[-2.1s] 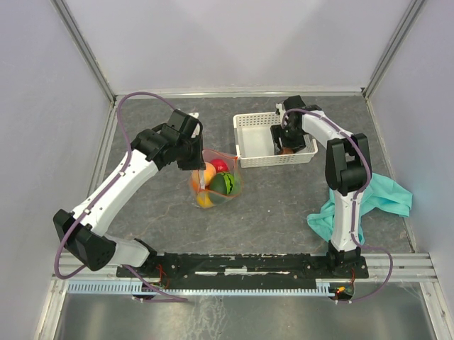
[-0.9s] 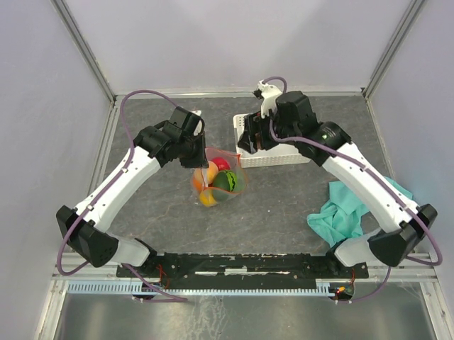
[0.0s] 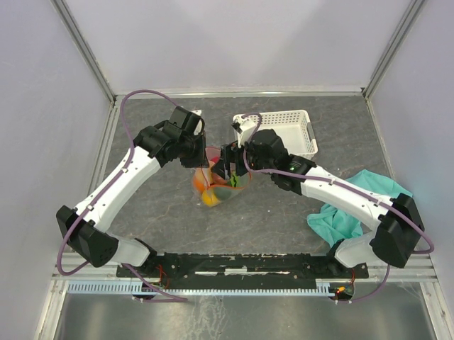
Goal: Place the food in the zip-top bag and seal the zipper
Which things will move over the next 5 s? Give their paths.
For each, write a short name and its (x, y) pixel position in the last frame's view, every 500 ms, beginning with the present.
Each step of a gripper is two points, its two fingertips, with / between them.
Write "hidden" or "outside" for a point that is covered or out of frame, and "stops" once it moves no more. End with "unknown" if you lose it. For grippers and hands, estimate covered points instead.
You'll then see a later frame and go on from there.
clear zip-top bag with orange zipper: (220, 177) (215, 177) (211, 178) (212, 180) (214, 182) (219, 182) (224, 182) (230, 183) (236, 183) (241, 186) (247, 191)
brown round fruit: (220, 175) (219, 170) (219, 166) (222, 169) (225, 171) (230, 172) (236, 173) (242, 171) (250, 172) (254, 175) (259, 181)
small green toy watermelon: (228, 181) (224, 183) (219, 185) (221, 189) (223, 192) (230, 192) (237, 193) (243, 191) (251, 192) (257, 193) (261, 197)
orange-pink peach: (206, 174) (203, 174) (201, 174) (204, 175) (207, 177) (212, 177) (217, 178) (223, 176) (233, 176) (238, 179) (242, 184)
red apple: (218, 164) (215, 164) (213, 164) (217, 167) (221, 170) (235, 175) (249, 181) (258, 180) (269, 182) (274, 181) (279, 187)
yellow lemon: (211, 197) (204, 197) (197, 198) (198, 199) (200, 200) (207, 200) (215, 200) (225, 198) (235, 199) (242, 201) (247, 205)
dark green avocado: (222, 191) (217, 192) (212, 193) (213, 195) (214, 196) (217, 195) (220, 193) (225, 191) (231, 192) (237, 196) (240, 199)
orange fruit: (201, 182) (196, 182) (192, 181) (195, 182) (197, 183) hidden hidden hidden hidden hidden hidden
robot's left gripper: (209, 165)/(209, 165) (206, 165)/(206, 165) (202, 166)/(202, 166) (204, 167)/(204, 167) (207, 169)/(207, 169) (200, 167)/(203, 168) (190, 181)/(197, 182) (188, 183)/(188, 183) (184, 167)/(190, 168) (217, 142)/(228, 147) (252, 161)/(260, 171)
robot's right gripper: (212, 169)/(228, 160) (220, 162)/(238, 147) (251, 163)/(263, 142) (241, 177)/(245, 157) (236, 180)/(236, 169) (239, 174)/(239, 174) (244, 172)/(244, 172) (252, 167)/(252, 167) (257, 169)/(257, 169) (261, 171)/(261, 171) (263, 172)/(263, 172)

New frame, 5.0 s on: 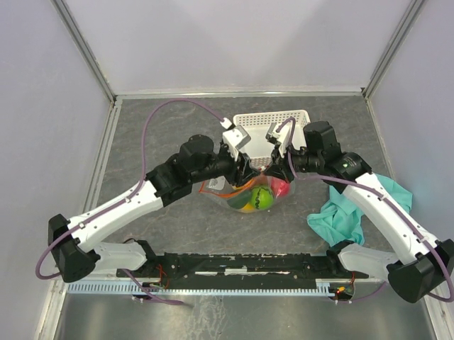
clear zip-top bag with orange zipper: (247, 191) (248, 192) (249, 192) (252, 191) (257, 189) (237, 193) (242, 195) (242, 192) (248, 190) (257, 186) (268, 179)
brown round fruit: (260, 181) (260, 182) (262, 182) (264, 181) (265, 178) (250, 180) (256, 181) (255, 178) (262, 178) (273, 174) (286, 169)
small green toy watermelon: (261, 198) (262, 198) (264, 198) (265, 198) (264, 198) (247, 201) (256, 201) (253, 198) (258, 198) (269, 193) (281, 188)
orange-pink peach: (243, 184) (244, 185) (246, 184) (249, 184) (249, 181) (233, 184) (236, 187) (236, 182) (241, 181) (251, 177) (266, 171)
red apple: (279, 187) (280, 187) (283, 188) (285, 188) (285, 190) (263, 192) (272, 190) (268, 189) (271, 189) (281, 188) (297, 186)
yellow lemon: (248, 205) (248, 205) (249, 205) (252, 205) (249, 204) (227, 208) (237, 212) (232, 207) (235, 206) (246, 203) (260, 195)
dark green avocado: (240, 199) (240, 200) (241, 199) (242, 200) (238, 195) (224, 198) (231, 202) (229, 197) (236, 194) (249, 189) (258, 184)
robot's left gripper: (252, 161)/(260, 172) (262, 164)/(266, 175) (266, 171)/(267, 172) (260, 172)/(261, 174) (246, 172)/(247, 173) (245, 173)/(245, 175) (247, 174)/(247, 176) (237, 173)/(238, 174) (224, 177)/(224, 178) (211, 179)/(212, 179) (207, 173)/(210, 176)
robot's right gripper: (264, 172)/(264, 172) (264, 173)/(264, 173) (264, 173)/(264, 173) (265, 173)/(265, 173) (267, 170)/(267, 170) (260, 175)/(263, 163) (256, 172)/(257, 168) (262, 168)/(262, 168) (275, 167)/(275, 167) (288, 163)/(288, 163) (291, 158)/(291, 158)

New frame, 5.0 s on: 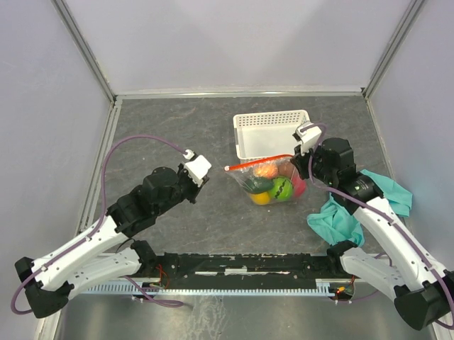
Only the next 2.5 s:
clear zip-top bag with orange zipper: (268, 180) (271, 173) (273, 182) (273, 194) (273, 206) (273, 212)
brown round fruit: (286, 169) (289, 167) (292, 179) (292, 191) (291, 200) (291, 205)
small green toy watermelon: (281, 188) (279, 183) (281, 195) (280, 205) (279, 212) (279, 216)
orange-pink peach: (265, 171) (270, 164) (274, 172) (274, 182) (271, 192) (270, 198)
red apple: (297, 186) (297, 185) (300, 188) (302, 196) (301, 201) (300, 203)
yellow lemon: (260, 196) (260, 187) (263, 191) (264, 198) (262, 201) (261, 201)
dark green avocado: (258, 185) (257, 174) (258, 185) (258, 198) (257, 207) (257, 211)
robot's left gripper: (207, 176)/(209, 177) (177, 156)/(200, 157) (153, 178)/(171, 173) (143, 191)/(161, 183) (140, 191)/(158, 183) (127, 192)/(146, 183)
robot's right gripper: (291, 159)/(291, 159) (291, 150)/(291, 150) (296, 186)/(296, 186) (293, 208)/(302, 204) (324, 198)/(346, 196) (339, 189)/(365, 195)

